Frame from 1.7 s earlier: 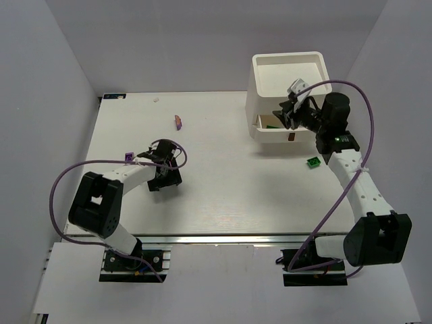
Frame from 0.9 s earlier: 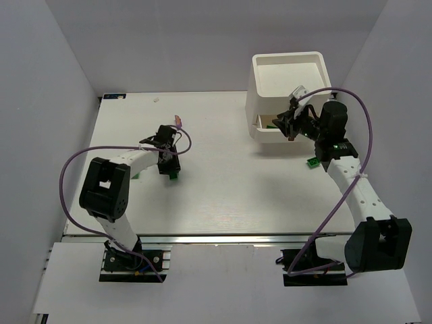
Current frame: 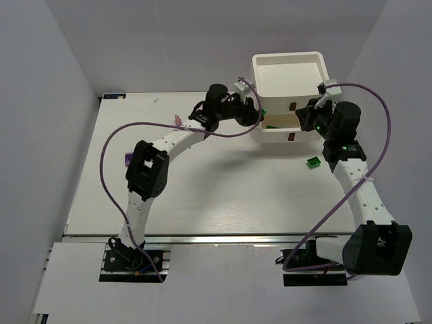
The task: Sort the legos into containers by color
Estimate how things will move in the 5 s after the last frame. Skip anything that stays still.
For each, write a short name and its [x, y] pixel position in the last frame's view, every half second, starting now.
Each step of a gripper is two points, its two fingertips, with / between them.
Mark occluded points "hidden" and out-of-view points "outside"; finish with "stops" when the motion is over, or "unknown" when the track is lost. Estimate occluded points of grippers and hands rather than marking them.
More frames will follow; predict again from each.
long green lego brick: [262, 112] [268, 117] [275, 121] stops
green lego brick: [313, 162] [313, 162] [313, 162] [313, 162] [313, 162] hidden hidden hidden [298, 123] [294, 123] [292, 124]
robot's left gripper: [260, 113]/[264, 118] [271, 107]/[276, 112] [271, 105]/[278, 112] [212, 103]/[229, 109] [180, 150]/[199, 150] [181, 149]/[200, 149] [178, 152]/[197, 151] [176, 153]/[195, 152] [170, 154]/[190, 153] [166, 157]/[187, 155] [164, 158]/[184, 155]
robot's right gripper: [297, 110]/[297, 110] [300, 112]/[300, 112] [287, 128]/[299, 120] [296, 146]/[303, 130] [300, 168]/[315, 157] [304, 170]/[322, 162] [306, 164]/[323, 158] [307, 164]/[317, 160] [299, 143]/[307, 136] [290, 118]/[299, 115] [297, 112]/[311, 109]

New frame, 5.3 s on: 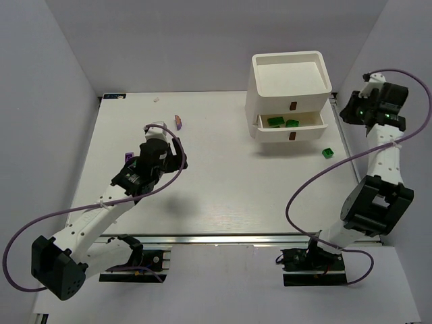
small green lego brick: [327, 153] [327, 153] [327, 153] [327, 153] [328, 153] [312, 139] [290, 118] [285, 123] stops
robot's left gripper: [165, 158]/[185, 155] [167, 159]/[187, 156] [167, 160]/[187, 157] [168, 159]/[188, 156] [168, 159]/[188, 157] [167, 167]/[187, 164] [161, 169]/[181, 164] [142, 167]/[162, 161] [129, 175]/[145, 164] [134, 188]/[144, 172] [130, 180]/[138, 166]
robot's right gripper: [339, 113]/[343, 114] [327, 152]/[344, 148] [324, 157]/[339, 153] [324, 156]/[334, 153] [325, 156]/[331, 153] [318, 148]/[322, 141] [287, 118]/[292, 113] [284, 119]/[293, 114] [280, 114]/[285, 109] stops

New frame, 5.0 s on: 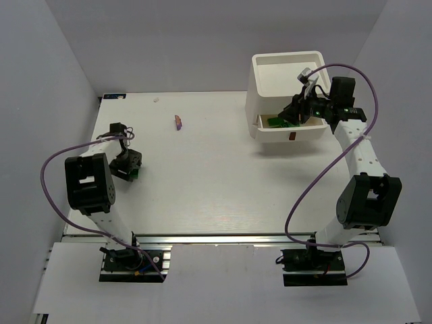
white drawer with brown tab: [291, 128] [291, 128] [291, 128] [294, 127] [297, 127] [301, 126] stops
long green lego brick: [275, 122] [275, 122] [275, 122] [278, 121] [280, 121] stops
green lego brick: [294, 124] [294, 124] [294, 124] [296, 123] [299, 123] stops
green lego brick: [133, 173] [136, 175] [193, 133] [232, 117] [262, 107] [265, 116] [280, 111] [287, 116] [287, 117] [288, 121] [286, 124]
robot's left gripper: [130, 180]/[138, 166] [134, 179]/[138, 173] [195, 137]/[200, 134] [244, 99]/[249, 103] [263, 107]/[268, 111] [265, 117]/[270, 121] [283, 102]/[287, 108] [285, 116]/[290, 121] [282, 114]/[291, 121] [278, 115]/[288, 123] [255, 109]/[267, 116]
robot's right gripper: [278, 114]/[283, 109] [278, 114]/[284, 108] [288, 110]/[292, 107] [298, 105]/[298, 105] [303, 104]/[303, 104] [303, 108]/[303, 108] [303, 110]/[303, 110] [304, 113]/[304, 113] [304, 116]/[304, 116] stops

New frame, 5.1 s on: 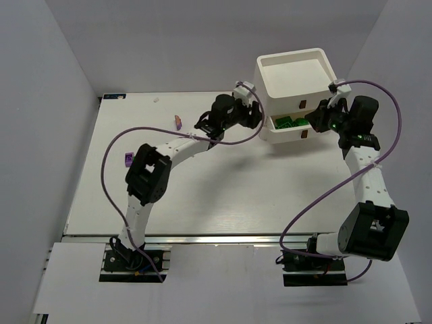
robot's left gripper: [253, 108]/[265, 115] [203, 118]/[222, 122] [176, 141]/[198, 139] [173, 144]/[195, 142] [169, 146]/[191, 143] [167, 147]/[189, 143] [166, 148]/[188, 144] [163, 143]/[185, 137] [143, 159]/[156, 148] [136, 166]/[144, 149] [136, 170]/[142, 153]
robot's right gripper: [306, 115]/[307, 115] [327, 84]/[337, 85] [329, 80]/[339, 82] [330, 77]/[340, 78] [329, 79]/[332, 79] [328, 82]/[331, 83] [320, 83]/[332, 85] [333, 71]/[353, 75] [306, 85]/[316, 72] [257, 132]/[259, 119] [251, 137]/[254, 125]

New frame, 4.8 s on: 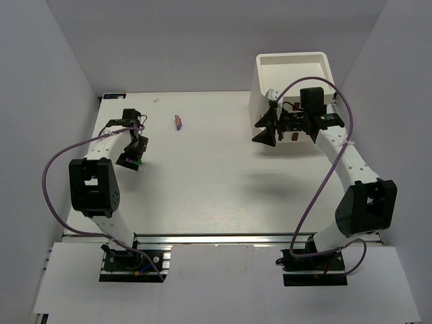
small green lego brick: [137, 161] [137, 161] [138, 161] [148, 162] [193, 133] hidden hidden [271, 126] [271, 126] [271, 124] [271, 117]
robot's left gripper: [136, 169]/[143, 152] [137, 173]/[142, 157] [135, 168]/[138, 158] [144, 168]/[147, 161] [203, 127]/[207, 124] [258, 108]/[262, 108] [273, 112]/[277, 112] [273, 112]/[280, 112] [258, 111]/[258, 111] [190, 127]/[207, 126] [176, 141]/[194, 137]
robot's right gripper: [252, 139]/[254, 126] [252, 139]/[255, 126] [253, 142]/[257, 130] [253, 142]/[258, 129] [266, 115]/[266, 115] [290, 95]/[290, 95] [296, 97]/[296, 97] [296, 99]/[296, 99] [284, 124]/[284, 124] [283, 138]/[283, 138] [283, 133]/[283, 133]

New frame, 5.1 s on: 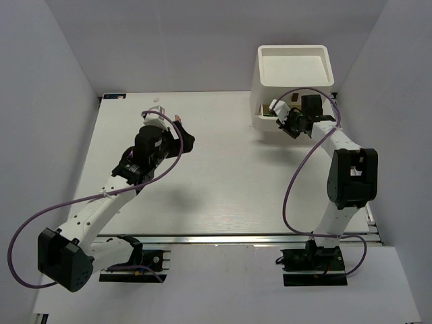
white drawer cabinet: [292, 87] [292, 85] [292, 85] [292, 85] [292, 85] [292, 85] [295, 91] [294, 96] stops
white drawer with brown tab: [294, 117] [293, 112] [291, 108] [291, 108] [291, 108] [291, 108] [290, 114] [292, 120] stops
robot's left gripper: [175, 141]/[193, 137] [173, 143]/[191, 139] [168, 144]/[187, 139] [166, 145]/[186, 140] [164, 148]/[184, 143] [162, 151]/[182, 145] [162, 151]/[182, 146] [162, 152]/[182, 147] [162, 152]/[182, 146] [163, 152]/[184, 147] [166, 154]/[187, 149]
robot's right gripper: [284, 129]/[284, 129] [288, 118]/[288, 118] [287, 111]/[287, 111] [279, 114]/[285, 97] [279, 91]/[286, 73] [281, 91]/[284, 80] [283, 94]/[284, 88] [285, 102]/[285, 96] [284, 95]/[293, 75] [289, 137]/[290, 137] [284, 140]/[296, 144]

